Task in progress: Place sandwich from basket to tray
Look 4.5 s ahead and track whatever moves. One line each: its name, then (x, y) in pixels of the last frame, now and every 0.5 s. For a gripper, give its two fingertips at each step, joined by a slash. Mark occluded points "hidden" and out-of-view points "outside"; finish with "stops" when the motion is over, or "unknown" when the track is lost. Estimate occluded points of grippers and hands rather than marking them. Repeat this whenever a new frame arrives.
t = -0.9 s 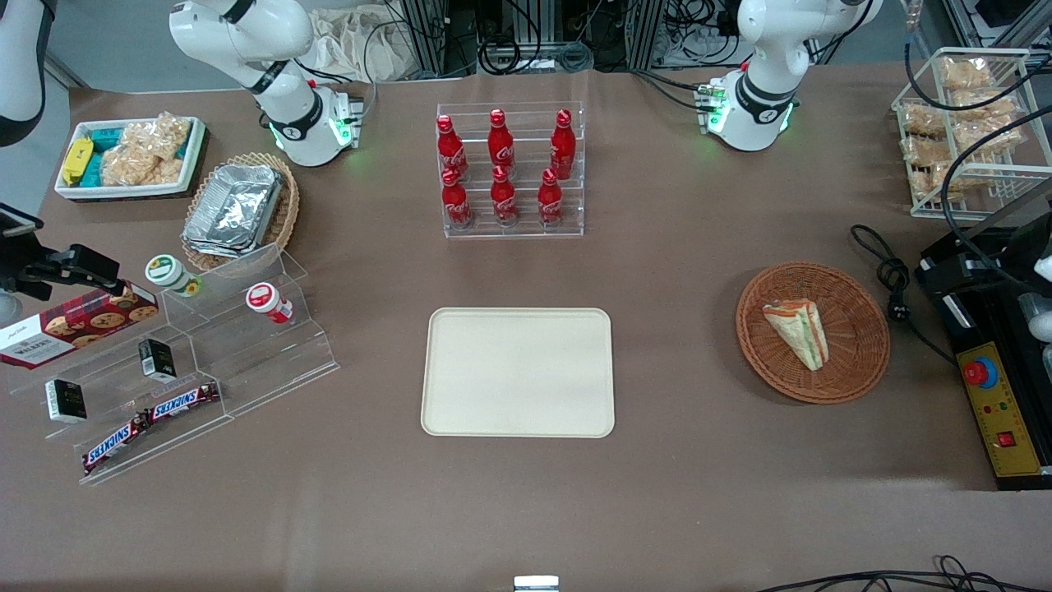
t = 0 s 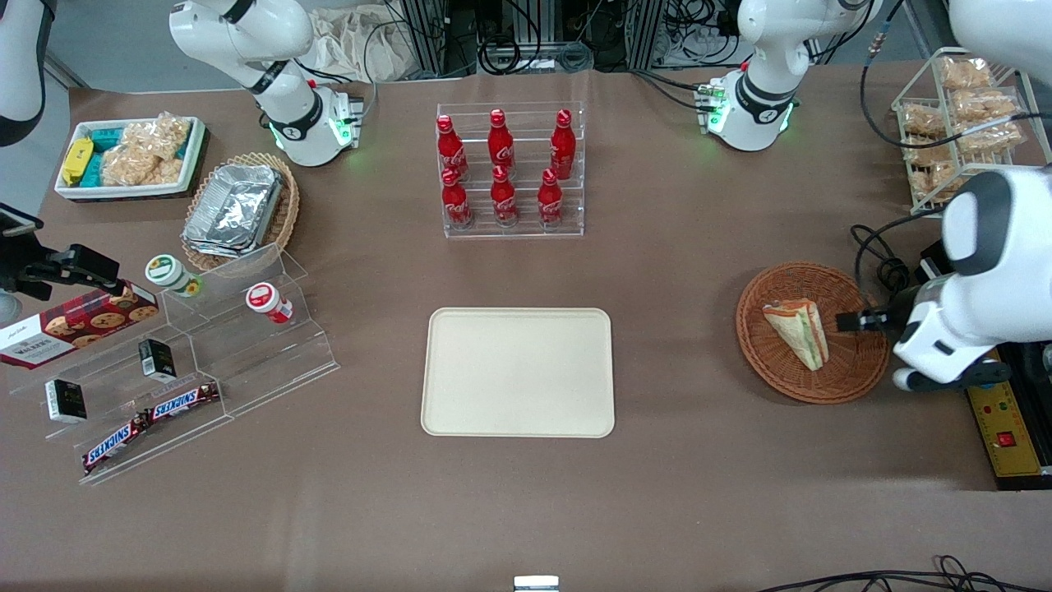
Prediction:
wrapped triangular sandwich: (799, 331) (799, 331) (799, 331) (819, 323) (863, 311) (737, 327) (631, 361) (580, 377) stops
gripper: (842, 328)/(897, 320) (793, 343)/(834, 324) (787, 341)/(817, 326) (819, 326)/(832, 319) (881, 311)/(890, 308) (716, 324)/(726, 324) (592, 356)/(600, 358) (569, 373)/(587, 375) (578, 360)/(628, 361) (708, 333)/(770, 333)

